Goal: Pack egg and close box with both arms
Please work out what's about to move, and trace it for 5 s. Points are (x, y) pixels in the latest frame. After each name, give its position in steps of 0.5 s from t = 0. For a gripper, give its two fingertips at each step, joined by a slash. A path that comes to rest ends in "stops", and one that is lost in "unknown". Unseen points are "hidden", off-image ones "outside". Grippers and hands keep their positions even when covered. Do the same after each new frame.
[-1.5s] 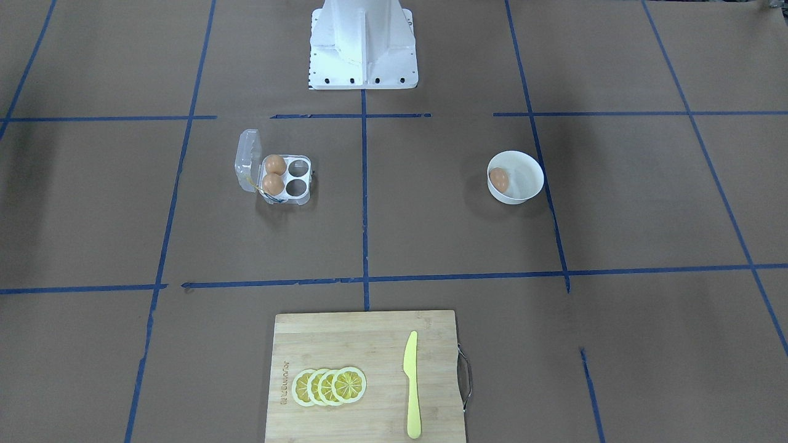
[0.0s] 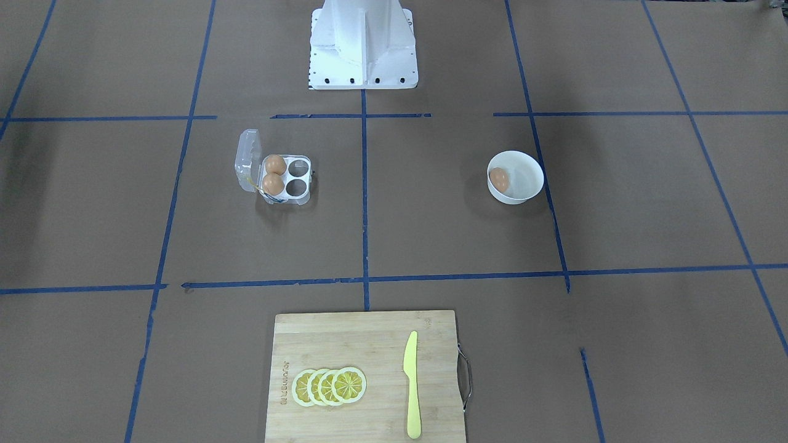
robot's left gripper: outside outside outside/(768, 146) (702, 158)/(664, 142) (626, 158)/(594, 147) (555, 171)/(524, 166) (533, 176)/(503, 176) (525, 171)/(496, 174) (522, 173)/(495, 176) stops

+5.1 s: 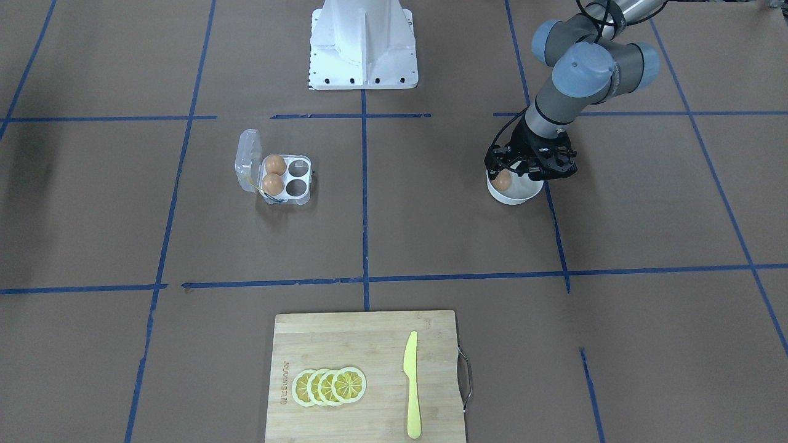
brown egg: (502, 180) (498, 174) (493, 169) (486, 163) (373, 155) (324, 156) (294, 160) (294, 170) (294, 179) stops
robot's left gripper: (516, 175)/(490, 177) (512, 176)/(494, 178) (514, 171)/(495, 173) (492, 163)/(473, 166) (382, 154)/(362, 157) (313, 149)/(292, 151) (301, 159)/(280, 160) (303, 166)/(282, 167) (305, 167)/(282, 168) (315, 164)/(274, 165) (353, 171)/(310, 170)
robot's right gripper: outside outside outside outside outside outside outside outside outside outside (20, 211)/outside

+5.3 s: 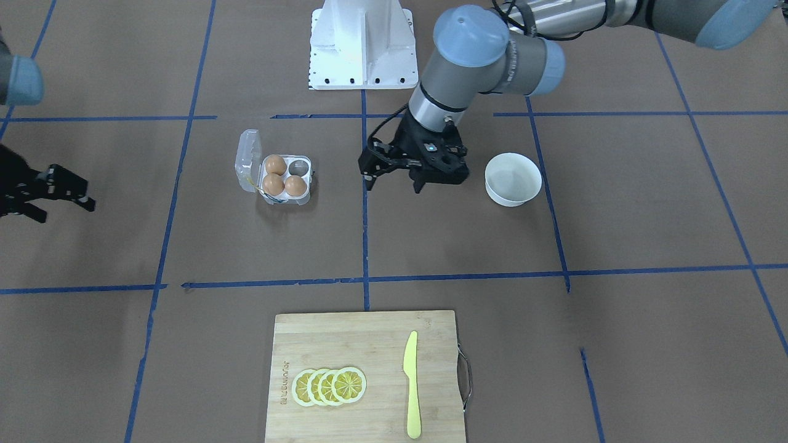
robot's left gripper: (412, 191)/(368, 188) (504, 230)/(457, 224) (538, 238)/(490, 230) (617, 236)/(568, 225) (744, 209)/(689, 196) outside outside outside outside outside outside
robot's right gripper: (96, 207)/(51, 218) (266, 172)/(227, 177) (359, 137)/(317, 141) (343, 128)/(298, 134) (200, 154)/(154, 158) outside outside outside outside outside outside

